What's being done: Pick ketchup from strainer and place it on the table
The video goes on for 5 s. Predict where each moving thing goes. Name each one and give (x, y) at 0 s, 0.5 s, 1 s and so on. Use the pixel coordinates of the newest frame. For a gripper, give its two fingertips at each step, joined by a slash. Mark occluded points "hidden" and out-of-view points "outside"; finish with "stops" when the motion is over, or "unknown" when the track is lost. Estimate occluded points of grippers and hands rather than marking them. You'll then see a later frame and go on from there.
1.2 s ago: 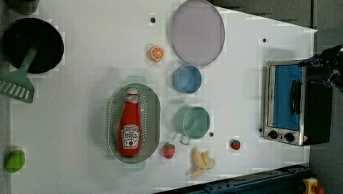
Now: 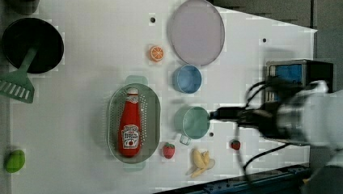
red ketchup bottle: (130, 124) (130, 124) (130, 124) (130, 124) (130, 123) (129, 121) (138, 124) (160, 112) (205, 77) (257, 57) (263, 65)
robot gripper: (210, 115)/(236, 118) (160, 132)/(185, 134) (135, 133)/(157, 136) (124, 133)/(145, 135) (119, 131)/(139, 132) (118, 128)/(137, 129) (128, 131)/(146, 133) (146, 118)/(168, 122) (192, 80)/(215, 89) (245, 58)/(266, 69) (252, 67)/(271, 75)

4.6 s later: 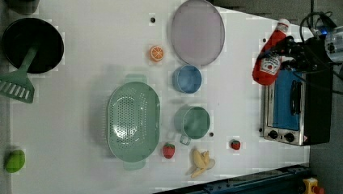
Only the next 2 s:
red ketchup bottle: (271, 55) (259, 69) (248, 84) (234, 89) (227, 92)
robot gripper: (259, 56)/(280, 66) (249, 71)/(268, 79) (239, 85)/(256, 92) (227, 88)/(243, 97) (221, 89)/(236, 99)

